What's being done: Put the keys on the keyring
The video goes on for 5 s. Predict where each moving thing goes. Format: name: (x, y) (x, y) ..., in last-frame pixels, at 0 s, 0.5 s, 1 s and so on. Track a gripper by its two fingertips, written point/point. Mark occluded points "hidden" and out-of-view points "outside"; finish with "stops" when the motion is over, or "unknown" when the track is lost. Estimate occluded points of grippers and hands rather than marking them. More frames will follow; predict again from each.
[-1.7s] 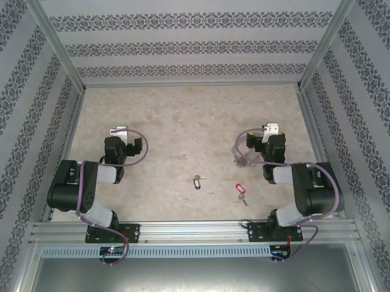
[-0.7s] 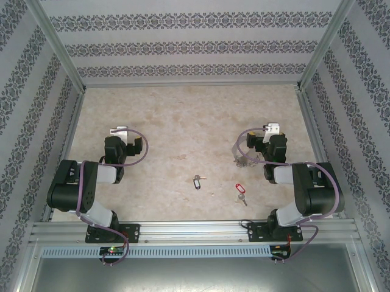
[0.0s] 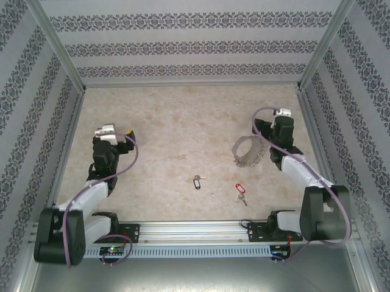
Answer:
metal keyring plate with small rings: (249, 151) (249, 151) (249, 151) (234, 152) (223, 152) (219, 153) stops
robot's left gripper: (106, 133)/(128, 131) (107, 137)/(126, 127) (132, 142)/(149, 134) (140, 139)/(157, 133) (158, 140)/(175, 137) (187, 142)/(199, 141) (198, 142)/(209, 142) (202, 146)/(212, 145) stops
robot's right gripper: (259, 121)/(280, 126) (245, 136)/(256, 143) (231, 144)/(242, 150) (218, 149)/(228, 153) (203, 148)/(213, 151) (226, 149)/(235, 154) (233, 146)/(241, 152) (231, 145)/(238, 150) (231, 146)/(236, 151) (228, 144)/(232, 148) (228, 146)/(229, 147)

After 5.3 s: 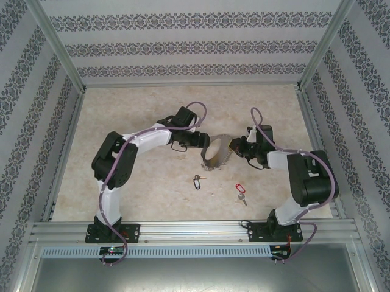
metal keyring plate with small rings: (217, 151) (214, 141) (213, 136) (211, 127) (203, 126) (194, 129) (188, 130) (186, 132) stops
robot's left gripper: (195, 144)/(207, 144) (190, 131)/(200, 127) (201, 126)/(205, 124) (206, 122)/(206, 122) (193, 116)/(193, 116) (184, 124)/(184, 124) (180, 123)/(180, 123) (178, 125)/(178, 125) (177, 130)/(177, 130) stops
robot's right gripper: (228, 145)/(229, 145) (228, 134)/(228, 134) (228, 128)/(228, 129) (228, 125)/(229, 128) (239, 122)/(247, 121) (210, 152)/(212, 148) (203, 146)/(205, 143) (204, 144)/(206, 141) (203, 148)/(205, 145) (196, 149)/(198, 146) (195, 147)/(197, 144)

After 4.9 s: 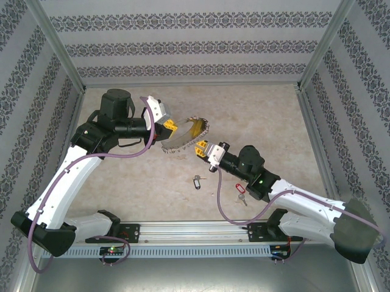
robot's right gripper: (195, 147)/(197, 144) (193, 149)/(194, 147) (193, 148)/(195, 145) (192, 147)/(193, 144) (191, 151)/(192, 148) (190, 149)/(192, 146) (197, 152)/(199, 149) (187, 154)/(189, 152) (183, 152)/(184, 150) stops

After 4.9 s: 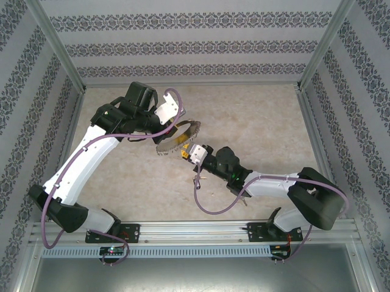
metal keyring plate with small rings: (178, 136) (178, 137) (178, 137) (178, 137) (178, 137) (178, 137) (178, 137) (177, 137) (179, 138) (186, 144) (193, 150)
robot's left gripper: (177, 129)/(177, 129) (177, 129)/(177, 129) (177, 130)/(177, 130) (177, 130)/(177, 130) (177, 130)/(177, 130) (177, 130)/(177, 130) (177, 130)/(177, 130) (177, 130)/(177, 130) (175, 129)/(175, 129) (173, 137)/(175, 137) (167, 147)/(175, 145)
robot's right gripper: (182, 150)/(184, 147) (182, 147)/(184, 144) (185, 149)/(186, 146) (184, 148)/(186, 145) (183, 146)/(186, 143) (182, 147)/(185, 143) (183, 146)/(186, 143) (184, 143)/(185, 143) (187, 146)/(188, 146) (196, 153)/(196, 152) (198, 150)/(198, 149)

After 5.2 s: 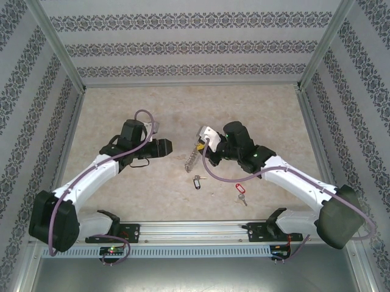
metal keyring plate with small rings: (195, 152) (194, 158) (190, 162) (183, 159) stops
robot's left gripper: (164, 148)/(173, 147) (162, 144)/(169, 150) (177, 148)/(179, 156) (182, 150)/(183, 157) (184, 151)/(184, 154) stops
robot's right gripper: (198, 148)/(198, 147) (195, 151)/(195, 150) (188, 155)/(188, 155) (185, 154)/(185, 154) stops

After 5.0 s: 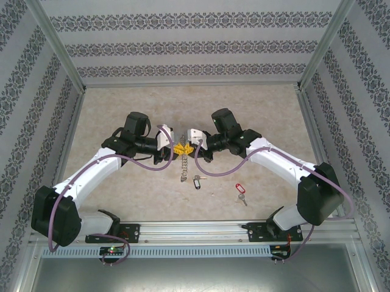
metal keyring plate with small rings: (183, 158) (184, 159) (184, 155) (180, 149) (176, 150) (175, 150) (173, 151) (171, 150) stops
key with red tag: (241, 194) (241, 194) (241, 194) (241, 194) (241, 194) (241, 194) (239, 195) (238, 195) (237, 193) (235, 188) (233, 183)
robot's left gripper: (183, 151)/(184, 153) (184, 152)/(184, 152) (184, 148)/(184, 148) (178, 141)/(178, 141) (174, 141)/(174, 141) (173, 142)/(173, 142) (172, 143)/(172, 143) (170, 142)/(170, 142) stops
robot's right gripper: (184, 152)/(184, 152) (186, 153)/(186, 151) (210, 142)/(216, 136) (241, 166)/(249, 169) (241, 180)/(249, 184) (237, 191)/(245, 195) (233, 191)/(240, 194) (235, 192)/(242, 193) (234, 194)/(240, 194) (236, 193)/(238, 193) (233, 181)/(234, 181)

